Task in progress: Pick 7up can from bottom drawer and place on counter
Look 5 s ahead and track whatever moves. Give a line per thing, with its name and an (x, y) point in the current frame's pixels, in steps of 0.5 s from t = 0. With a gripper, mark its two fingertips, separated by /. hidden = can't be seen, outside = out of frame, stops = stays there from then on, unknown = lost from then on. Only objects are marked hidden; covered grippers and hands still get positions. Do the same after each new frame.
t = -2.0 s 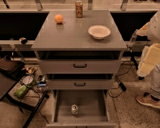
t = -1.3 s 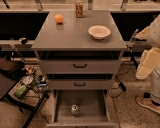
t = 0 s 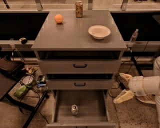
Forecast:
robot gripper: (120, 74)/(114, 102) (119, 78)/(111, 102) (114, 77)/(104, 100) (108, 78)/(96, 99) (102, 82)/(91, 102) (98, 86)/(89, 106) (95, 88)/(87, 108) (90, 90)/(84, 110) (84, 95)/(79, 115) (79, 99)/(75, 118) (74, 101)/(72, 117)

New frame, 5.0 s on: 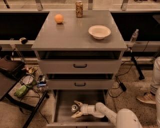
silver and green 7up can: (75, 110) (78, 110) (81, 109) (85, 106) (94, 96) (94, 89) (94, 82) (77, 66) (63, 41) (55, 25) (58, 24)
robot gripper: (74, 101)/(72, 117) (76, 102)/(74, 115) (78, 102)/(76, 113) (82, 99)/(81, 109) (90, 88)/(89, 98) (89, 82)/(88, 91) (88, 75)/(88, 84) (73, 57)/(69, 67) (59, 31)/(53, 40) (51, 14)/(44, 22) (55, 14)/(49, 20)

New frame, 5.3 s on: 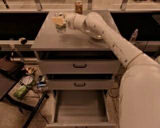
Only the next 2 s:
silver and green 7up can: (60, 23) (62, 26) stops
robot gripper: (58, 15)/(52, 19) (60, 18)/(54, 23) (60, 19)/(55, 25) (62, 19)/(54, 25) (68, 16)/(52, 27)

